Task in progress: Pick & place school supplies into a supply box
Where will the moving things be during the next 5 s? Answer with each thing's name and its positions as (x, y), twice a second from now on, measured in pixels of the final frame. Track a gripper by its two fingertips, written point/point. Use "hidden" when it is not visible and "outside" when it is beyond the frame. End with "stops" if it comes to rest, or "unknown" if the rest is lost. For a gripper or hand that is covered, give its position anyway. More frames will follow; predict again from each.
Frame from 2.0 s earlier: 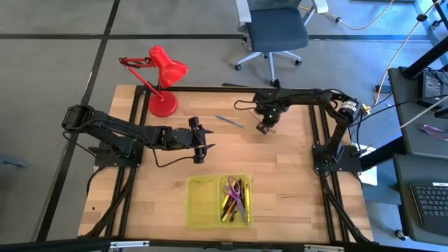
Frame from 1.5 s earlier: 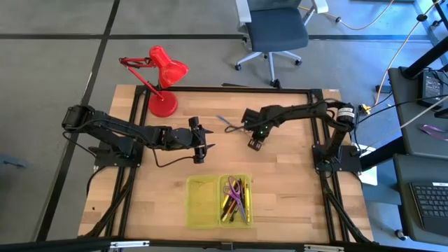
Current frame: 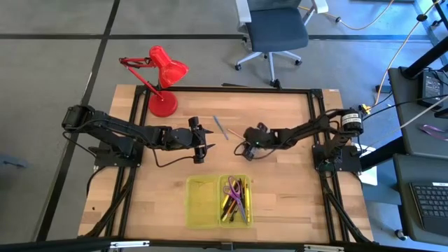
pink pencil: (242, 139) (242, 139) (242, 139) (241, 140) (239, 141) (239, 141) (239, 147) (239, 162) (243, 187) (244, 205) (237, 207)
robot's right gripper: (244, 146)/(248, 140) (245, 149)/(248, 143) (249, 154)/(252, 149) (251, 154)/(254, 149) (253, 150)/(253, 149) (252, 150)/(253, 149) (251, 149)/(252, 148) (252, 158)/(252, 157) (263, 185)/(262, 184) (250, 191)/(249, 190) (243, 194)/(242, 193)

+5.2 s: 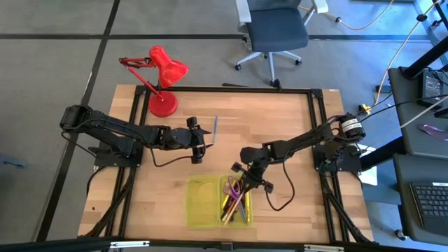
blue pen: (215, 130) (215, 130) (215, 130) (215, 130) (215, 130) (215, 130) (214, 130) (214, 130) (218, 143) (224, 164) (231, 185)
robot's left gripper: (212, 133)/(213, 144) (212, 135)/(213, 146) (212, 135)/(213, 146) (214, 138)/(216, 148) (211, 111)/(217, 117) (214, 113)/(221, 117) (213, 118)/(219, 122) (210, 122)/(215, 125) (213, 124)/(215, 125) (223, 132)/(224, 133) (245, 169)/(246, 169)
robot's right gripper: (243, 194)/(242, 193) (243, 189)/(242, 188) (242, 186)/(239, 182) (255, 172)/(252, 167) (252, 154)/(251, 149) (253, 156)/(253, 151) (254, 156)/(253, 151) (254, 156)/(253, 151) (255, 156)/(254, 151) (255, 157)/(254, 152) (260, 158)/(259, 154)

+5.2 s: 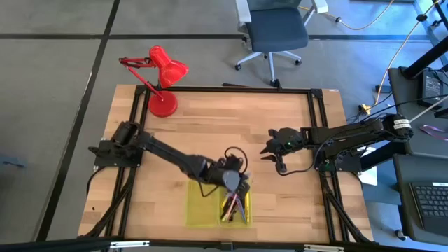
blue pen: (233, 192) (235, 202) (236, 204) (236, 205) stops
robot's left gripper: (246, 175)/(247, 176) (247, 189)/(248, 189) (243, 190)/(244, 191) (241, 185)/(245, 189) (196, 192)/(202, 194) (175, 199)/(182, 200) (176, 201)/(183, 203) (175, 199)/(180, 204) (180, 205)/(184, 211) (184, 209)/(187, 216) (186, 207)/(188, 214)
robot's right gripper: (261, 159)/(260, 154) (264, 160)/(263, 155) (264, 160)/(263, 155) (264, 160)/(263, 155) (265, 161)/(264, 157) (265, 161)/(264, 157) (265, 161)/(264, 157) (265, 162)/(265, 157) (267, 169)/(266, 165) (265, 185)/(264, 180) (253, 195)/(252, 190)

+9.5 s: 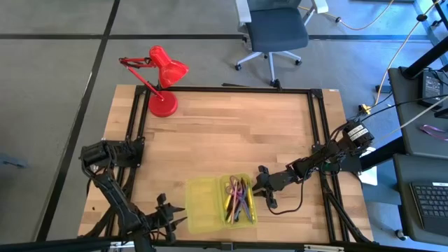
pink pencil: (234, 202) (232, 202) (231, 201) (236, 201) (236, 201) (237, 200) (236, 199) (236, 198) (235, 197) (232, 195) (230, 193)
blue pen: (241, 204) (240, 204) (238, 204) (239, 204) (239, 203) (239, 203) (238, 202) (238, 201) (237, 200) (234, 198) (233, 196)
yellow plastic supply box: (221, 203) (221, 202) (226, 201) (235, 200) (236, 200) (237, 200) (236, 199) (236, 198) (235, 196) (232, 194) (231, 193)
robot's left gripper: (186, 210)/(188, 217) (188, 206)/(190, 214) (199, 196)/(202, 203) (221, 194)/(223, 201) (232, 193)/(232, 200) (233, 189)/(232, 196) (230, 189)/(229, 196) (230, 189)/(229, 196) (231, 186)/(230, 192) (230, 183)/(228, 190) (221, 170)/(220, 178)
robot's right gripper: (253, 196)/(252, 192) (253, 196)/(252, 192) (253, 196)/(252, 192) (253, 196)/(252, 192) (253, 196)/(252, 192) (251, 196)/(251, 191) (251, 195)/(250, 191) (251, 195)/(250, 191) (251, 195)/(250, 191) (255, 197)/(255, 193) (270, 193)/(268, 188)

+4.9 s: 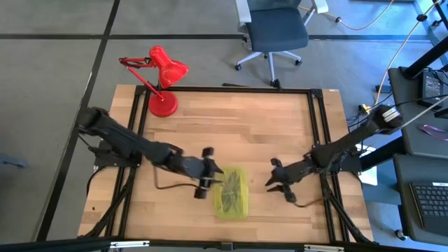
robot's left gripper: (224, 175)/(223, 182) (201, 157)/(201, 164) (189, 146)/(189, 152) (188, 142)/(188, 149) (183, 136)/(183, 142) (176, 132)/(176, 139) stops
robot's right gripper: (267, 192)/(265, 187) (279, 181)/(277, 176) (284, 172)/(281, 168) (291, 170)/(288, 165) (292, 173)/(289, 168) (292, 172)/(289, 167) (290, 167)/(287, 162) stops

